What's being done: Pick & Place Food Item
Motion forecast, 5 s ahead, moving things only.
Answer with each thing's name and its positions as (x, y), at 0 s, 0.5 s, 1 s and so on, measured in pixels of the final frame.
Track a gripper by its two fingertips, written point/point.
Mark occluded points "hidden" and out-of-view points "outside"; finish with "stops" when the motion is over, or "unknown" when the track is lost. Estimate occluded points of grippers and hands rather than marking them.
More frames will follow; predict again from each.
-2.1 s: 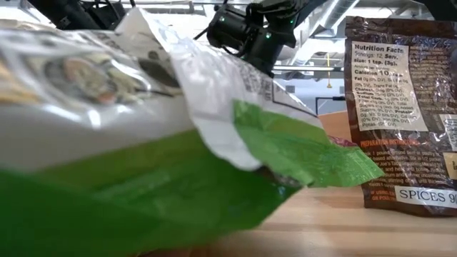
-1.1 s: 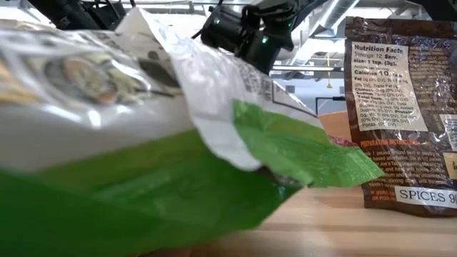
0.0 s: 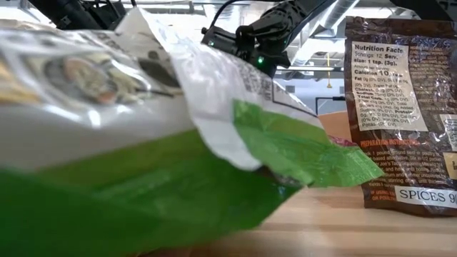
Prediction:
robot's right gripper: (217, 161)/(226, 162) (218, 161)/(225, 162) (216, 166)/(223, 166) (216, 170)/(223, 170) (221, 171)/(223, 171) (222, 168)/(224, 168) (222, 167)/(223, 167) (223, 166)/(223, 166) (224, 135)/(225, 135) (231, 98)/(231, 98) (243, 91)/(243, 91)

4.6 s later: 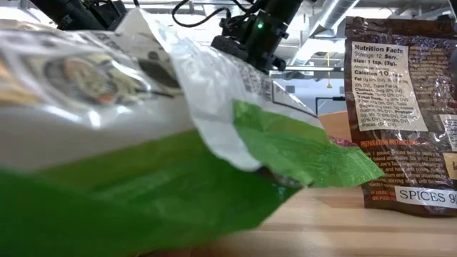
robot's right gripper: (234, 94)/(234, 94) (245, 93)/(245, 93) (248, 94)/(249, 94) (243, 114)/(243, 114) (226, 107)/(226, 107) (221, 114)/(221, 114) (225, 113)/(226, 113) (224, 109)/(225, 109) (228, 115)/(229, 115) (259, 101)/(260, 101) (297, 107)/(297, 107)

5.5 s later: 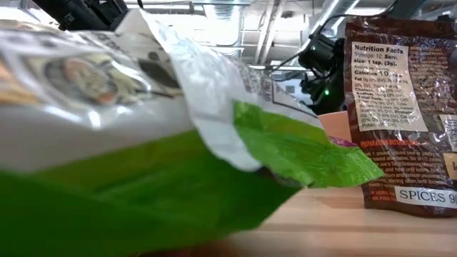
robot's left gripper: (139, 73)/(144, 71) (139, 73)/(144, 71) (139, 73)/(144, 71) (139, 73)/(144, 71) (139, 73)/(144, 71) (139, 73)/(144, 71) (148, 62)/(153, 61) (153, 56)/(158, 53) (155, 53)/(160, 50) (157, 49)/(162, 46) (157, 49)/(162, 46)
robot's right gripper: (307, 133)/(307, 133) (306, 140)/(306, 140) (307, 141)/(308, 141) (308, 143)/(312, 143) (307, 133)/(312, 132) (304, 111)/(308, 112) (300, 95)/(302, 97) (312, 97)/(312, 100) (317, 71)/(316, 76) (328, 41)/(325, 50) (355, 18)/(349, 30)

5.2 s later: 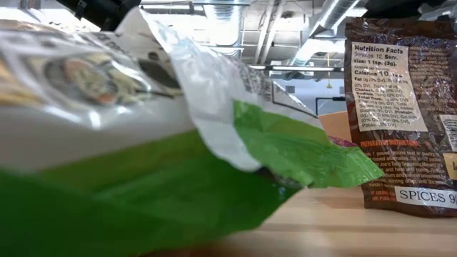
robot's right gripper: (368, 10)/(361, 23) outside/(383, 5) (382, 0)/(374, 11) outside outside outside/(438, 29) (447, 48)/(416, 59) (446, 49)/(418, 61) (450, 44)/(421, 58) (452, 62)/(426, 72) (434, 65)/(426, 68)

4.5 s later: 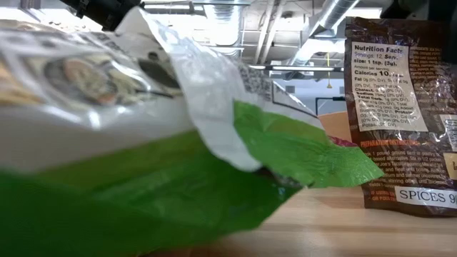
brown spice pouch: (416, 118) (414, 119) (412, 120) (373, 68) (318, 43) (273, 36) (235, 20) (216, 8) (216, 10) (221, 14) (233, 17)
robot's left gripper: (159, 46)/(164, 42) (159, 46)/(164, 42) (159, 46)/(164, 42) (164, 43)/(168, 38) (169, 31)/(169, 22) (162, 14)/(159, 2) outside (177, 12)/outside (188, 8)/outside outside outside
robot's right gripper: (452, 62)/(426, 72) (434, 65)/(426, 68) (431, 67)/(430, 67) (406, 24)/(406, 24) (344, 9)/(344, 9) (300, 38)/(300, 38) (258, 16)/(258, 16) outside outside outside outside

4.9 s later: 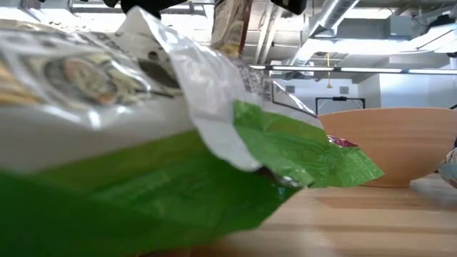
brown spice pouch: (232, 17) (236, 16) (228, 14) (226, 12) (225, 11) (225, 12) (216, 9) (212, 7) stops
robot's left gripper: outside outside (199, 18)/outside (208, 9)/outside (213, 14)/outside outside outside outside outside outside outside

